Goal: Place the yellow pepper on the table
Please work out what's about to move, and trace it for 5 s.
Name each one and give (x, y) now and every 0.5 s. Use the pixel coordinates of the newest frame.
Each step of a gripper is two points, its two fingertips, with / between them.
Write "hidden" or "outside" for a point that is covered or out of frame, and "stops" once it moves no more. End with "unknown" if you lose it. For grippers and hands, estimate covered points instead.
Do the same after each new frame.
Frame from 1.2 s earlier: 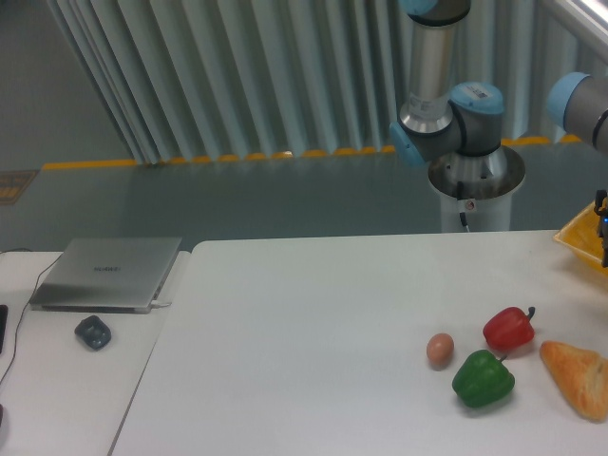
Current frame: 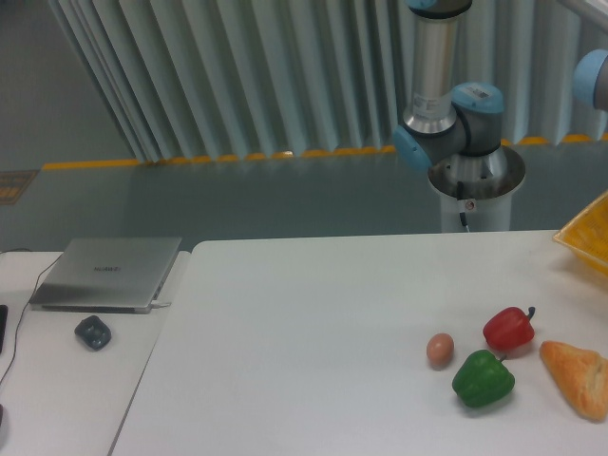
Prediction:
yellow bell pepper: hidden hidden hidden hidden hidden hidden hidden hidden (602, 270) (582, 299) (563, 326)
gripper: outside outside outside outside outside outside outside outside outside (596, 305)/(561, 291) (576, 331)/(540, 317)

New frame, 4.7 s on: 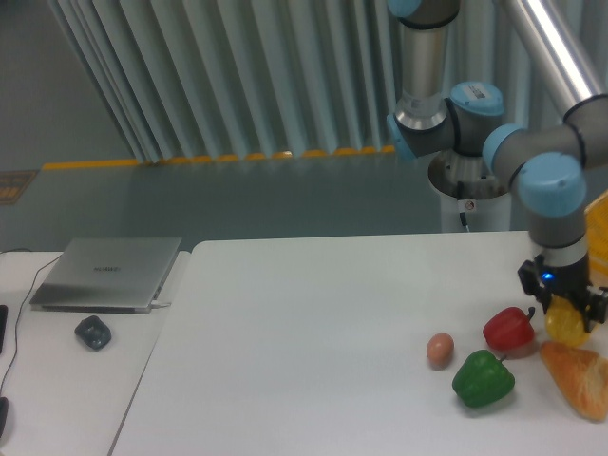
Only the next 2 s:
gripper: (581, 324)/(546, 311) (579, 332)/(536, 315) (584, 326)/(533, 308) (606, 301)/(559, 271) outside/(598, 241)

